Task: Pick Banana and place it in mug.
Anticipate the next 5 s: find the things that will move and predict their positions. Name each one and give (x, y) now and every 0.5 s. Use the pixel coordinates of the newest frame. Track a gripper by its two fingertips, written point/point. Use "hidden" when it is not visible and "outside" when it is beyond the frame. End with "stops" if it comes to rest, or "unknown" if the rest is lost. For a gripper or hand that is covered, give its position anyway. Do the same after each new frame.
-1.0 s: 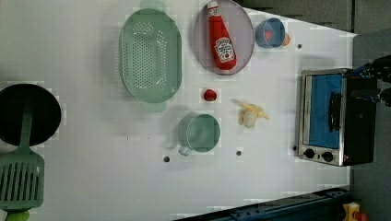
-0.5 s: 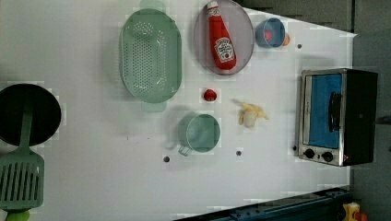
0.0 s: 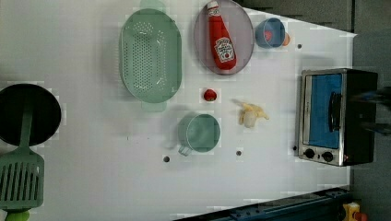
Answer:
peeled toy banana: (251, 114) (251, 114) (251, 114) (251, 115) (255, 120) (316, 114) (326, 111) (252, 136) (210, 131) (199, 128) (198, 128)
robot gripper: (353, 98)/(362, 126) (269, 116)/(286, 135) (246, 114)/(263, 128) (244, 115)/(254, 123) (247, 121)/(251, 123) (304, 112)/(310, 116) (313, 111)/(319, 115) (242, 136)/(247, 140) (203, 131)/(210, 136) (198, 127)/(214, 142) (203, 123)/(222, 143)

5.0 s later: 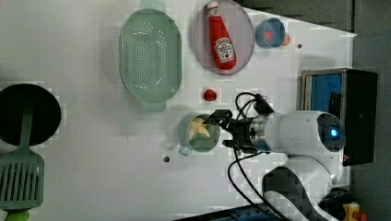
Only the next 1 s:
robot gripper: (203, 122)/(222, 143) (284, 110)/(297, 136) (364, 97)/(372, 129)

